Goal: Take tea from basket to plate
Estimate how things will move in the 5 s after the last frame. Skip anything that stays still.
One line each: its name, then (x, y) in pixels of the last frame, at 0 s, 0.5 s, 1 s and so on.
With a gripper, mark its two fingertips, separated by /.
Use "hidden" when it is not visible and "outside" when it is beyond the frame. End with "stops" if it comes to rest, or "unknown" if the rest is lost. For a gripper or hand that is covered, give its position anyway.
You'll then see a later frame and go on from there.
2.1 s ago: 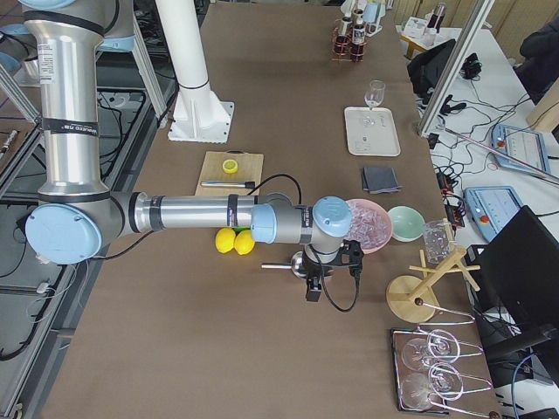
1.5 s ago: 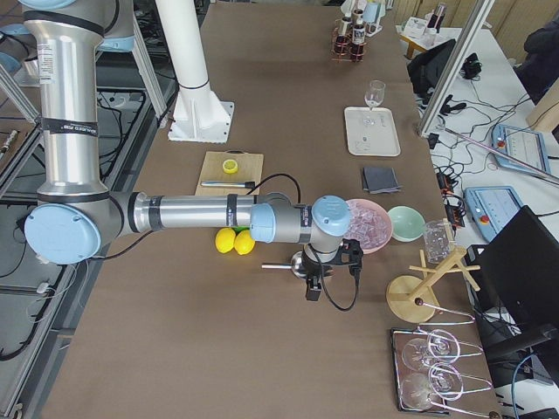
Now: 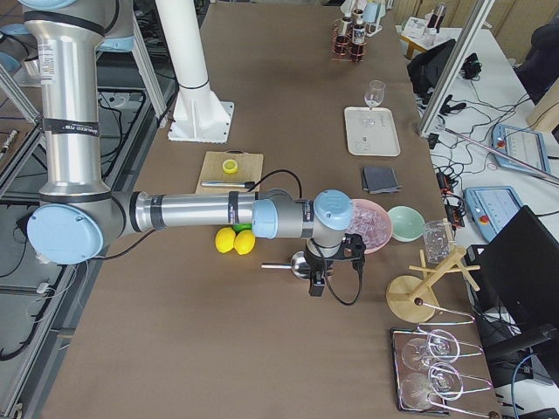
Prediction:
tea bottle with white cap: (358, 40) (358, 40) (358, 40) (358, 40) (358, 40) (358, 40) (357, 37) (356, 34) (352, 36) (342, 46) (332, 58)
copper wire basket: (348, 42) (348, 42) (348, 42) (348, 42) (348, 42) (348, 41) (347, 38) (347, 35) (342, 36) (331, 47) (320, 57)
tea bottle with white cap: (342, 36) (342, 36) (342, 36) (342, 36) (342, 36) (342, 35) (341, 31) (340, 28) (335, 28) (324, 38) (313, 49)
tea bottle with white cap: (356, 31) (356, 31) (356, 31) (356, 31) (356, 31) (356, 30) (356, 26) (355, 22) (351, 22) (340, 31) (330, 40)
robot's left gripper: outside outside outside outside (348, 2)/(365, 1) (349, 4)/(364, 4) (354, 6)/(359, 6) (355, 3)/(359, 3) outside outside (326, 11)/(331, 11)

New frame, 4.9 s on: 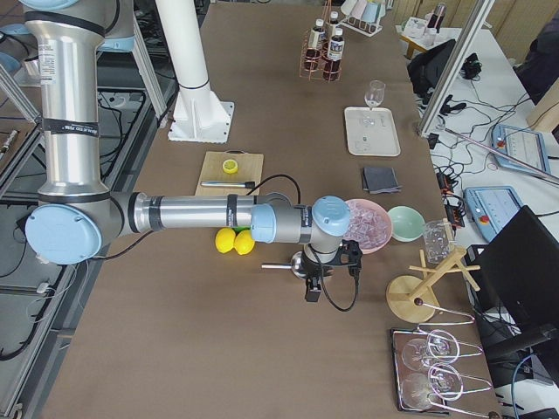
tea bottle with white cap: (334, 55) (325, 69) (317, 84) (309, 97) (302, 102) (295, 106) (295, 108) (300, 105) (298, 104) hidden hidden
copper wire basket: (321, 55) (313, 68) (305, 81) (296, 93) (289, 97) (282, 101) stops
tea bottle with white cap: (314, 46) (306, 59) (297, 73) (289, 85) (282, 89) (275, 92) stops
tea bottle with white cap: (331, 38) (323, 50) (315, 61) (308, 73) (301, 77) (294, 82) (293, 83) (296, 80) (294, 79) (294, 79) hidden
robot's left gripper: (328, 8)/(334, 7) (313, 28)/(318, 28) (308, 32)/(314, 32) (297, 47)/(303, 47) (292, 49)/(298, 49) (288, 52)/(294, 52) stops
robot's right gripper: (308, 268)/(309, 297) (308, 269)/(308, 298) (307, 270)/(308, 299) (306, 272)/(306, 301) (306, 273)/(306, 302) (307, 270)/(308, 299) (315, 243)/(318, 271) (323, 204)/(329, 231) (321, 181)/(330, 206) (308, 152)/(320, 175) (305, 130)/(317, 152)

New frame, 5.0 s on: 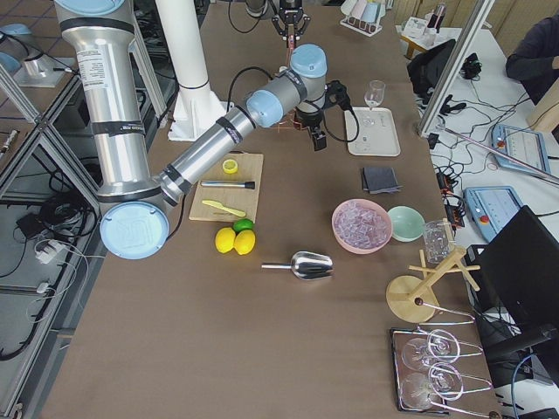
tea bottle with white cap: hidden (297, 106) (298, 106) (299, 108) (300, 109) (298, 113) (295, 117) (293, 120) stops
copper wire basket: (285, 100) (284, 101) (284, 102) (285, 103) (286, 105) (284, 109) (282, 114) (281, 116) stops
tea bottle with white cap: (277, 91) (277, 92) (277, 93) (278, 95) (279, 97) (277, 102) (274, 107) (272, 109) stops
robot's left gripper: (289, 53)/(295, 52) (288, 54)/(294, 54) (288, 55)/(294, 55) (288, 56)/(294, 56) (290, 59)/(295, 59) (286, 70)/(291, 70) (285, 73)/(290, 73) stops
robot's right gripper: (305, 128)/(317, 150) (306, 120)/(320, 140) (302, 115)/(319, 133) (303, 116)/(320, 134) (303, 114)/(322, 131) (304, 105)/(323, 120) (305, 99)/(325, 113) (303, 96)/(321, 108) (300, 96)/(320, 107) (298, 96)/(317, 107) (290, 96)/(309, 105)

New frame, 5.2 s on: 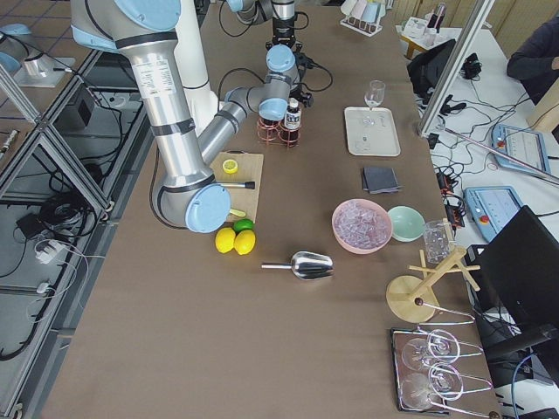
tea bottle with white cap: (292, 122) (292, 122) (292, 122) (292, 122) (291, 123) (291, 123) (291, 123) (291, 123) (290, 121) (287, 116) (283, 111)
robot's right gripper: (287, 97)/(306, 106) (286, 103)/(299, 108) (284, 102)/(296, 107) (285, 101)/(297, 106) (287, 102)/(298, 106) (288, 104)/(298, 108) (288, 104)/(298, 108) (290, 104)/(297, 107) (289, 102)/(296, 105) (285, 96)/(292, 99) (278, 89)/(286, 92)

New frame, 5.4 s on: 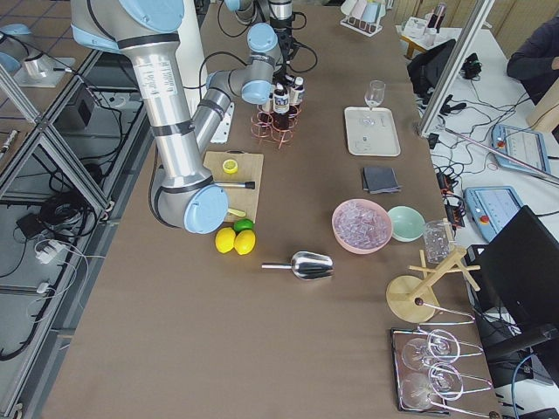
tea bottle with white cap: (280, 107) (295, 107) (310, 108) (326, 109) (344, 109) (363, 110) (379, 111) (380, 116) (378, 119) stops
copper wire basket: (276, 118) (277, 118) (278, 118) (280, 119) (280, 119) (280, 119) (281, 119) (281, 119) (285, 113) (287, 93) (289, 70)
tea bottle with white cap: (266, 110) (267, 111) (269, 111) (271, 112) (271, 112) (272, 112) (273, 112) (273, 112) (276, 104) (279, 84) (281, 62)
tea bottle with white cap: (294, 101) (293, 101) (292, 101) (291, 101) (292, 101) (293, 101) (294, 100) (295, 100) (298, 94) (300, 76) (302, 55)
robot's left gripper: (280, 75)/(285, 76) (280, 75)/(285, 75) (280, 75)/(286, 75) (281, 75)/(286, 75) (281, 75)/(286, 75) (281, 75)/(286, 75) (281, 75)/(286, 75) (281, 75)/(286, 75) (284, 69)/(289, 68) (294, 48)/(299, 48) (302, 17)/(307, 16)
robot's right gripper: (277, 84)/(284, 87) (284, 81)/(291, 84) (299, 78)/(307, 81) (325, 82)/(332, 86) (353, 85)/(360, 89) (372, 81)/(379, 85) (384, 86)/(391, 90) (386, 92)/(392, 97) (382, 95)/(388, 100) (382, 99)/(388, 103) (381, 102)/(387, 106)

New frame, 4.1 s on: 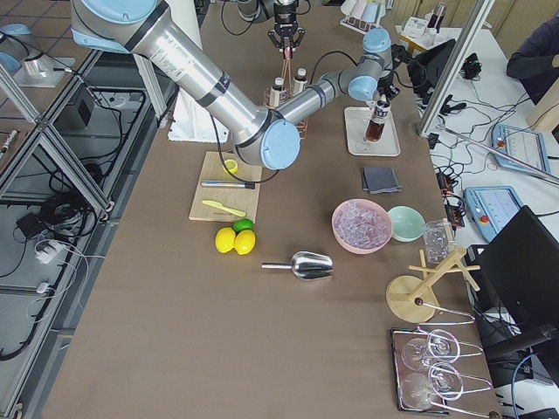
copper wire basket: (286, 111) (287, 88) (289, 65) (291, 43) (296, 31) (300, 19) (315, 21) (321, 20) (324, 22) (325, 26) (326, 29)
tea bottle with white cap: (277, 102) (279, 79) (282, 57) (284, 35) (289, 23) (293, 11) (309, 14) (314, 14) (316, 16) (318, 19) (320, 21)
tea bottle with white cap: (299, 93) (301, 71) (302, 50) (304, 30) (308, 19) (313, 9) (326, 12) (330, 14) (332, 16) (334, 19) (335, 21)
robot's left gripper: (286, 64)/(292, 64) (296, 42)/(302, 41) (300, 12)/(306, 11) outside outside outside outside outside outside outside outside
robot's right gripper: (382, 96)/(388, 100) (382, 100)/(388, 104) (381, 102)/(387, 106) (377, 99)/(387, 106) (372, 91)/(389, 103) (363, 93)/(380, 106) (349, 129)/(364, 149) (351, 194)/(363, 220) (333, 242)/(338, 271) (324, 262)/(327, 292) (321, 267)/(323, 298)

